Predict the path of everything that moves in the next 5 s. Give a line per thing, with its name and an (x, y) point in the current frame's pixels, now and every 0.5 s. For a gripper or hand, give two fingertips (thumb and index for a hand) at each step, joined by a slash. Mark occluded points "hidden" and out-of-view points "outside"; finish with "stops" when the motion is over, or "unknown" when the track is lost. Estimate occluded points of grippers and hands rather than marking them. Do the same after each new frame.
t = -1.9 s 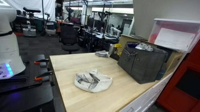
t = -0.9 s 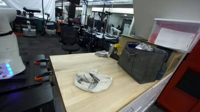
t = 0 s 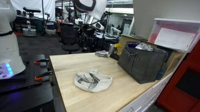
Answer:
patterned white cloth: (93, 82) (93, 82) (93, 82) (93, 82) (93, 82) (93, 82) (93, 82) (93, 82) (93, 81) (93, 79) (91, 75)
gripper: (84, 52)/(81, 48) (86, 56)/(82, 51) (87, 59)/(85, 53) (90, 68)/(88, 62) (91, 71)/(90, 66) (93, 69)/(92, 66) (92, 73)/(90, 68) (89, 73)/(89, 72) (90, 69)/(90, 69) (95, 60)/(95, 59) (91, 53)/(91, 53)

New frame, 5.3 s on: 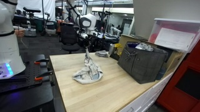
patterned white cloth: (88, 72) (83, 66) (81, 63) (81, 64) stops
gripper: (86, 49)/(86, 49) (79, 44)/(79, 44) (76, 42)/(75, 41) (79, 51)/(75, 48) (81, 61)/(77, 55) (83, 67)/(79, 61) (82, 75)/(79, 69) (80, 80)/(78, 76) (75, 76)/(75, 76) (75, 74)/(75, 72) (74, 80)/(74, 73)

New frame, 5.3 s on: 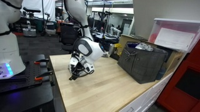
patterned white cloth: (81, 66) (81, 66) (81, 66) (84, 68) (88, 75) (90, 80) stops
gripper: (70, 80)/(72, 72) (72, 76)/(73, 73) (73, 75)/(73, 74) (85, 76)/(85, 76) (96, 82)/(96, 81) (98, 81)/(97, 79) (88, 70)/(87, 65) (88, 63)/(87, 57) (89, 64)/(87, 58) (89, 68)/(87, 63) (91, 70)/(89, 66)

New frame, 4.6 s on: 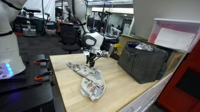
patterned white cloth: (90, 80) (90, 80) (89, 77) (88, 74) (89, 66) stops
operator's hand: outside outside outside (27, 42)/(33, 44) (29, 40)/(36, 41) (23, 39)/(28, 40) outside outside outside outside outside
gripper: (90, 69)/(87, 64) (91, 70)/(89, 66) (91, 67)/(90, 67) (91, 59)/(90, 59) (89, 50)/(89, 50) (89, 49)/(88, 47) (90, 53)/(88, 49) (91, 66)/(90, 60) (87, 75)/(88, 69) (84, 78)/(86, 73) (86, 77)/(86, 75)

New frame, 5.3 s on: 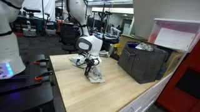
patterned white cloth: (89, 67) (89, 73) (88, 82) (88, 82) (87, 82) (87, 82) (87, 82) (87, 83) (86, 83) (81, 77) (79, 75)
gripper: (86, 76)/(87, 75) (85, 79)/(86, 78) (90, 86)/(90, 85) (88, 79)/(87, 76) (86, 69)/(84, 64) (82, 64)/(80, 59) (78, 64)/(76, 60) (76, 67)/(74, 63) (74, 65)/(74, 63) (69, 56)/(68, 56) (69, 54)/(68, 51)

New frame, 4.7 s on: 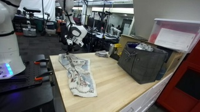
patterned white cloth: (79, 74) (79, 75) (79, 75) (79, 75) (79, 75) (80, 74) (81, 71) (82, 69) stops
operator's hand: outside outside outside (19, 46)/(22, 48) (21, 44)/(24, 46) (23, 42)/(27, 43) (23, 38)/(27, 38) (19, 34)/(22, 35) outside outside outside
gripper: (67, 54)/(67, 53) (72, 54)/(70, 50) (81, 56)/(78, 51) (85, 59)/(82, 55) (86, 62)/(84, 59) (87, 59)/(87, 59) (88, 54)/(87, 54) (88, 52)/(86, 51) (89, 52)/(85, 49) (85, 59)/(84, 54) (79, 68)/(82, 61)

